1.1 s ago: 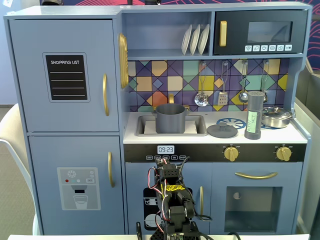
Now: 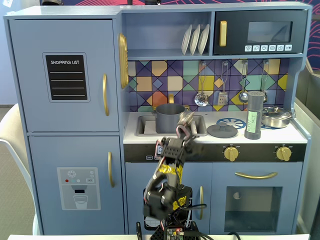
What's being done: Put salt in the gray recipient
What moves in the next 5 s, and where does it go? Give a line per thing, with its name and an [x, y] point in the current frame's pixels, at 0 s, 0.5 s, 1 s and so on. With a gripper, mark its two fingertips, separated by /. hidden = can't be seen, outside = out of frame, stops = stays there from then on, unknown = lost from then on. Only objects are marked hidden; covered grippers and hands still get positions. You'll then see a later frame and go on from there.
gray salt shaker with green label: [254, 115] [254, 115] [254, 115] [251, 108] [246, 100] [230, 91] [181, 85] [164, 84] [162, 85] [161, 84] [160, 83]
black robot gripper: [184, 141]/[202, 147] [224, 123]/[240, 124] [241, 118]/[257, 118] [242, 109]/[257, 112] [240, 98]/[255, 104] [226, 87]/[238, 97] [183, 78]/[181, 92] [170, 78]/[159, 91] [167, 78]/[157, 92] [166, 77]/[157, 91] [165, 75]/[157, 90]

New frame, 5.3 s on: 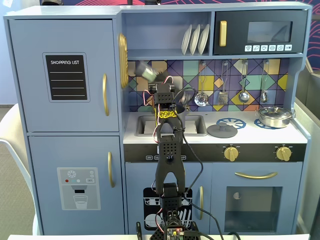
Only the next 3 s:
gray salt shaker with green label: [160, 82] [226, 80] [250, 98] [254, 113] stops
black robot gripper: [165, 74]/[157, 89] [221, 78]/[234, 78] [244, 94]/[262, 91] [248, 109]/[265, 107] [248, 110]/[266, 109] [217, 127]/[236, 125] [186, 143]/[206, 142]

